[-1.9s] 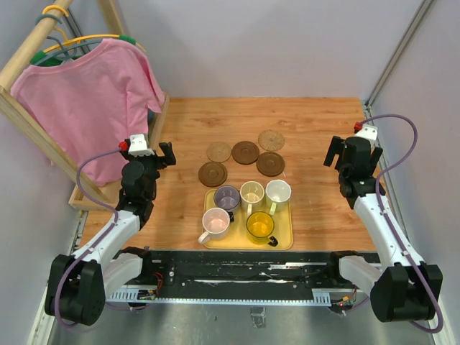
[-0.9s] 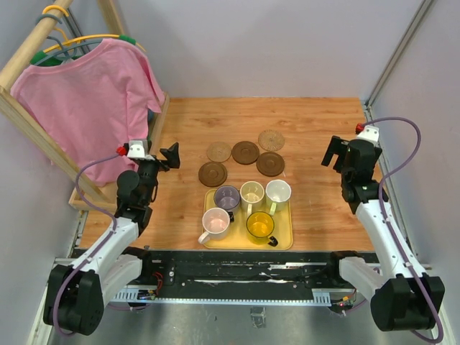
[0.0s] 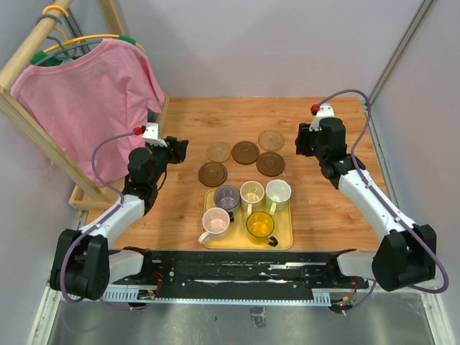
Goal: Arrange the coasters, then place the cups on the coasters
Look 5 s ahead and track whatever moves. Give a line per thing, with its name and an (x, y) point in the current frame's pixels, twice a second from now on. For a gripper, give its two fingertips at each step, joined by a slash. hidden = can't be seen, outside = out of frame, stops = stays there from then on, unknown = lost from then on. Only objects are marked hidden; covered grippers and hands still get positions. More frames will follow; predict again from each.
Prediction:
woven tan coaster: (218, 152) (218, 152) (218, 152) (218, 152) (218, 152) (218, 152) (219, 150) (217, 144) (203, 143) (195, 147) (194, 148)
robot's left gripper: (177, 139)/(187, 140) (184, 130)/(194, 132) (192, 127)/(194, 127) (212, 140)/(213, 140) (216, 151)/(216, 151) (220, 151)/(220, 151) (222, 150)/(223, 150) (221, 143)/(222, 143) (201, 138)/(202, 138) (195, 147)/(198, 147) (207, 163)/(210, 164)
robot's right gripper: (297, 141)/(308, 140) (293, 121)/(294, 121) (289, 117)/(290, 117) (263, 135)/(263, 135) (246, 151)/(247, 151) (244, 157)/(244, 157) (242, 153)/(242, 153) (244, 139)/(244, 139) (252, 136)/(252, 136) (253, 143)/(254, 142) (248, 157)/(249, 157)

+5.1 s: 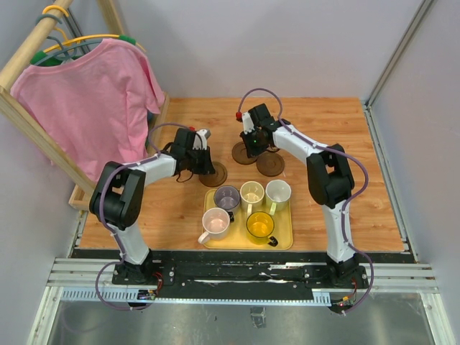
dark brown wooden coaster: (213, 174) (213, 174) (216, 161) (218, 150) (216, 144) stops
robot's left gripper: (213, 171)/(214, 171) (212, 172)/(214, 172) (216, 161)/(218, 161) (220, 146)/(221, 146) (217, 142)/(219, 142) (219, 142)/(220, 142) (215, 135)/(217, 135) (195, 150)/(196, 150) (192, 152)/(194, 152) (191, 146)/(193, 146) (192, 145)/(193, 145)
robot's right gripper: (248, 157)/(249, 156) (246, 155)/(247, 154) (244, 156)/(245, 156) (242, 150)/(243, 150) (243, 144)/(244, 143) (241, 142)/(242, 142) (244, 126)/(246, 126) (263, 133)/(264, 133) (267, 139)/(268, 139) (269, 146)/(270, 146) (272, 147)/(272, 147)

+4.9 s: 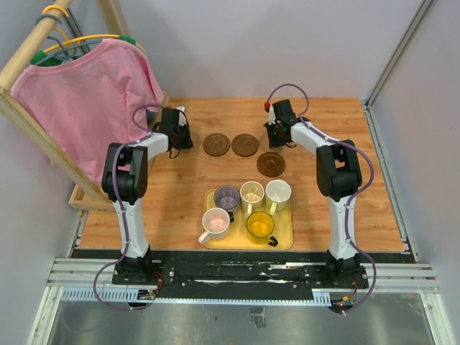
dark brown wooden coaster: (270, 164) (270, 164) (270, 164) (270, 164) (270, 164) (283, 164) (286, 164) (286, 164) (286, 164) (290, 161) (299, 150)
robot's left gripper: (192, 145)/(193, 145) (194, 146)/(195, 146) (193, 138)/(194, 138) (193, 151)/(194, 150) (195, 150)/(196, 149) (194, 151)/(196, 151) stops
robot's right gripper: (271, 147)/(271, 147) (273, 145)/(275, 145) (273, 142)/(274, 142) (261, 167)/(262, 167) (271, 166)/(271, 166) (289, 164)/(289, 164) (303, 154)/(303, 154) (306, 147)/(307, 147) (285, 160)/(285, 160) (286, 160)/(287, 160) (304, 148)/(304, 148)

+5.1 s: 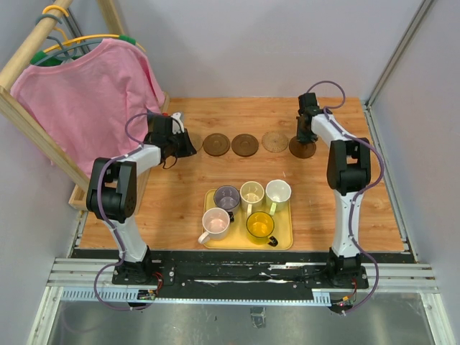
robot's right gripper: (304, 144)/(304, 144) (304, 139)/(304, 139) (289, 125)/(291, 124) (271, 139)/(273, 138) (270, 143)/(271, 143) (269, 144)/(270, 144) (281, 130)/(282, 130) (302, 136)/(304, 136) (301, 143)/(302, 143) (300, 149)/(302, 149) (298, 142)/(299, 142)

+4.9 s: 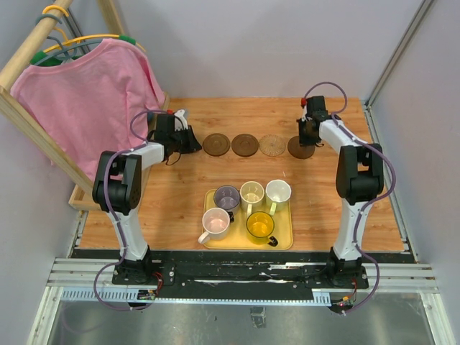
robot's left gripper: (199, 147)/(201, 147) (198, 145)/(201, 145) (198, 146)/(201, 145) (199, 145)/(202, 144) (199, 146)/(202, 145) (195, 140)/(198, 139) (191, 139)/(194, 139) (189, 144)/(192, 144) (188, 147)/(190, 147) (187, 148)/(190, 148) (194, 126)/(197, 125)
robot's right gripper: (300, 145)/(301, 145) (283, 136)/(284, 136) (275, 145)/(276, 144) (276, 145)/(277, 145) (276, 145)/(277, 145) (271, 137)/(274, 136) (272, 140)/(275, 139) (277, 140)/(279, 139) (277, 139)/(279, 139) (277, 140)/(279, 140) (279, 137)/(281, 137)

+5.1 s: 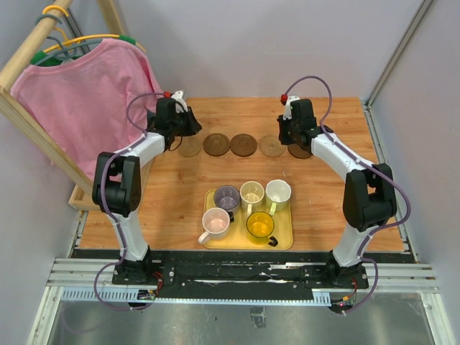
robot's left gripper: (198, 127)/(201, 127) (218, 138)/(221, 138) (217, 145)/(220, 145) (214, 148)/(217, 147) (213, 149)/(216, 149) (213, 149)/(216, 149) (213, 149)/(216, 149) (212, 149)/(215, 149) (212, 149)/(215, 149) (212, 150)/(215, 150) (214, 144)/(217, 144)
robot's right gripper: (280, 138)/(282, 137) (270, 131)/(272, 130) (245, 142)/(246, 142) (242, 148)/(244, 147) (240, 145)/(242, 144) (241, 146)/(242, 146) (242, 148)/(244, 147) (244, 149)/(246, 148) (245, 149)/(246, 148) (242, 145)/(244, 144) (249, 140)/(251, 139)

